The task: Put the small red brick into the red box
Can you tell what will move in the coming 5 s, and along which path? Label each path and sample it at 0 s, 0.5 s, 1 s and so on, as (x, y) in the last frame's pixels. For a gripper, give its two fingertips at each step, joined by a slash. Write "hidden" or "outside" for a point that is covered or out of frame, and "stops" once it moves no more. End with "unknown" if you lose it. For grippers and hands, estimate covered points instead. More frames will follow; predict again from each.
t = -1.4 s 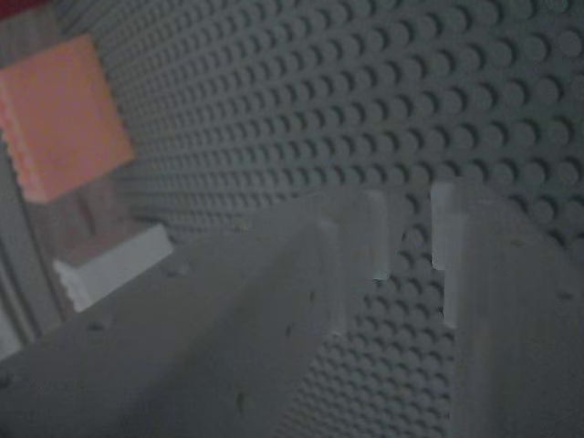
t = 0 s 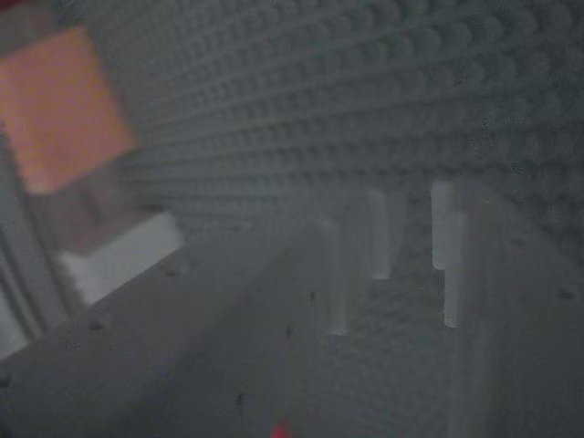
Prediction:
small red brick: hidden hidden hidden hidden (339, 176) (323, 183) (308, 189) (293, 195) (353, 209) (344, 209) (318, 206)
white robot gripper: (400, 224)/(435, 221) (400, 224)/(435, 221) (331, 221)/(436, 221) (262, 217)/(436, 221) (193, 214)/(436, 221) (188, 214)/(436, 221) (183, 214)/(436, 221) (178, 214)/(436, 221) (182, 214)/(436, 221) (207, 215)/(436, 220) (238, 216)/(436, 220)

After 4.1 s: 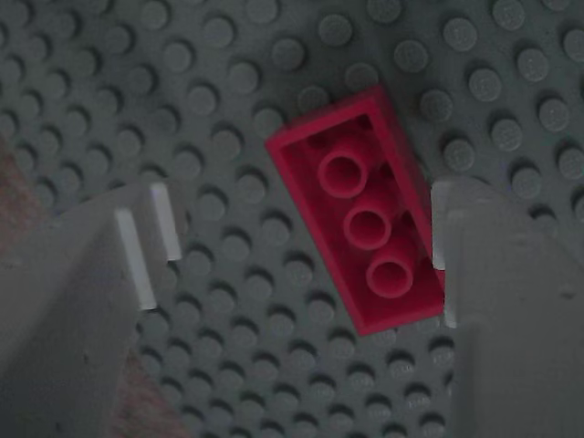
small red brick: (365, 212) (339, 209) (313, 205) (329, 198) (345, 190) (358, 184) (358, 184) (358, 184) hidden hidden hidden
white robot gripper: (182, 214)/(436, 221) (214, 215)/(436, 220) (245, 216)/(436, 220) (263, 217)/(437, 220) (282, 218)/(437, 220) (297, 219)/(437, 220) (297, 219)/(437, 220) (318, 220)/(437, 220) (369, 222)/(436, 220) (400, 224)/(435, 220) (400, 224)/(435, 220)

